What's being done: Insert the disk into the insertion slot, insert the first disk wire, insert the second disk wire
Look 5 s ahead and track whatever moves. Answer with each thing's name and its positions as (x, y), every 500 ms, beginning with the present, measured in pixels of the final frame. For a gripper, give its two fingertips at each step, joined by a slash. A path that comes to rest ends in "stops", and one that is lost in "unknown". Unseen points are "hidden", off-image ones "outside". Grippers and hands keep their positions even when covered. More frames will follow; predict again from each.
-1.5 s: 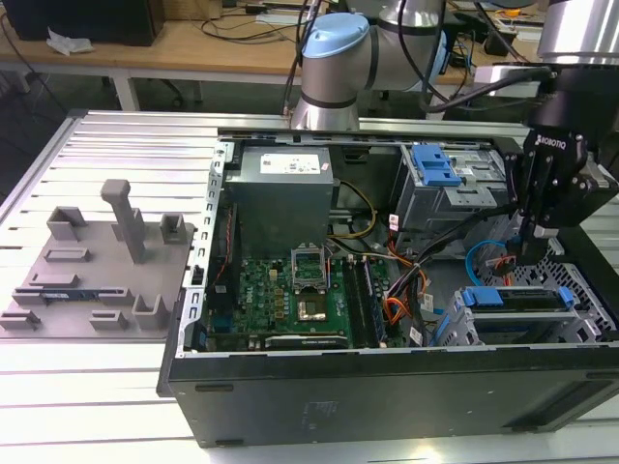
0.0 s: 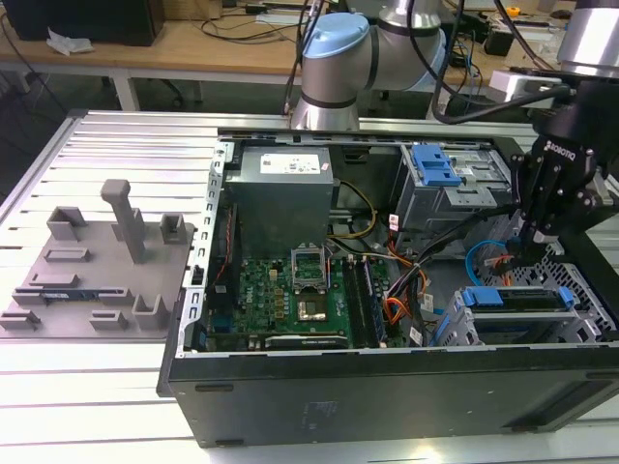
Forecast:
orange and red disk power cable: (501, 268) (502, 267) (504, 266) (505, 265) (506, 265) (507, 264) (509, 264) (510, 264) (510, 264) (511, 265) (514, 269)
gripper: (527, 255)/(531, 259) (532, 259)/(535, 263) (534, 258)/(538, 262) (534, 252)/(538, 256) (532, 249)/(536, 253) (537, 251)/(540, 255) (540, 253)/(543, 257) (541, 253)/(545, 258) (541, 254)/(545, 258) (541, 254)/(545, 259) (545, 260)/(549, 265)

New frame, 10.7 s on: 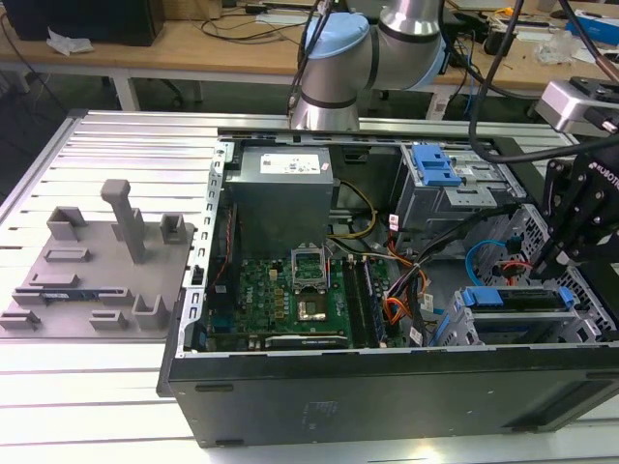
gripper: (546, 268)/(550, 273) (547, 270)/(550, 275) (548, 273)/(551, 278) (547, 274)/(550, 279) (547, 274)/(550, 279) (548, 277)/(551, 282) (548, 278)/(551, 284) (547, 280)/(550, 285) stops

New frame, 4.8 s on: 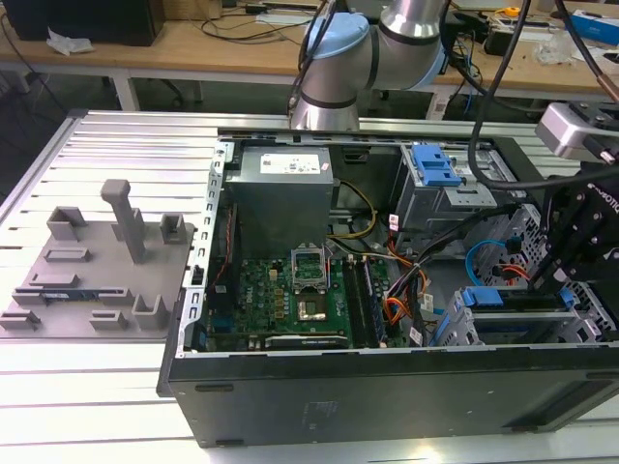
gripper: (544, 283)/(547, 288) (543, 285)/(546, 290) (542, 286)/(545, 291) (540, 284)/(546, 294) (542, 271)/(555, 292) (549, 258)/(563, 278) (551, 255)/(565, 275) (551, 255)/(565, 275) (551, 256)/(565, 275) (549, 252)/(563, 272) (538, 239)/(553, 255)

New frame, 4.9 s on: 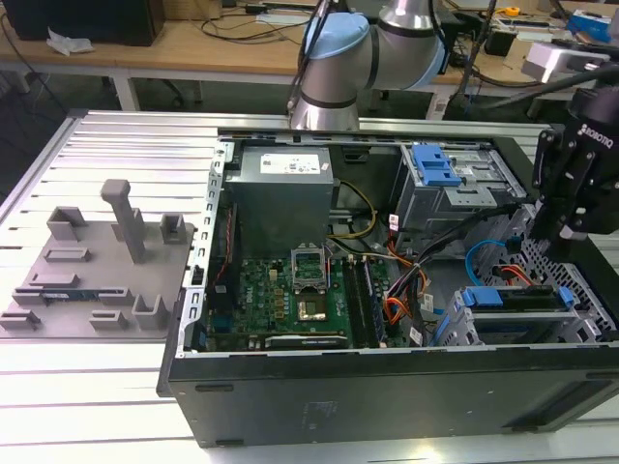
gripper: (540, 238)/(554, 254) (536, 245)/(552, 260) (529, 239)/(544, 252) (512, 239)/(526, 252) (505, 230)/(518, 243) (508, 232)/(523, 244) (516, 235)/(534, 247) (510, 237)/(530, 248) (504, 238)/(525, 249) stops

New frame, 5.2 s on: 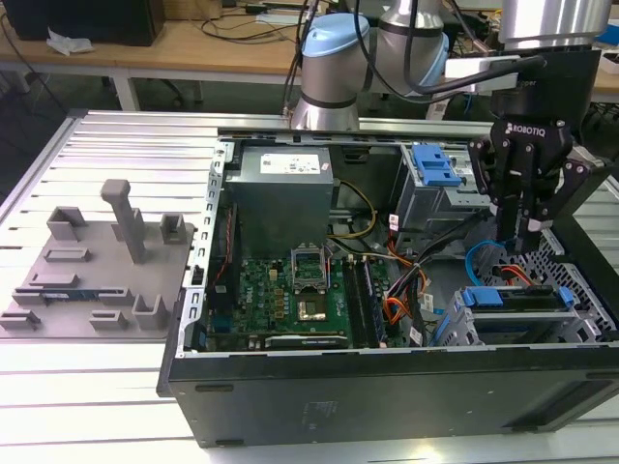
gripper: (505, 241)/(527, 251) (508, 244)/(523, 251) (506, 246)/(520, 253) (504, 247)/(517, 253) (508, 249)/(513, 251) (510, 249)/(515, 251) (512, 249)/(517, 251) (513, 254)/(518, 257) (510, 256)/(514, 259) (503, 257)/(507, 260) (498, 257)/(502, 260)

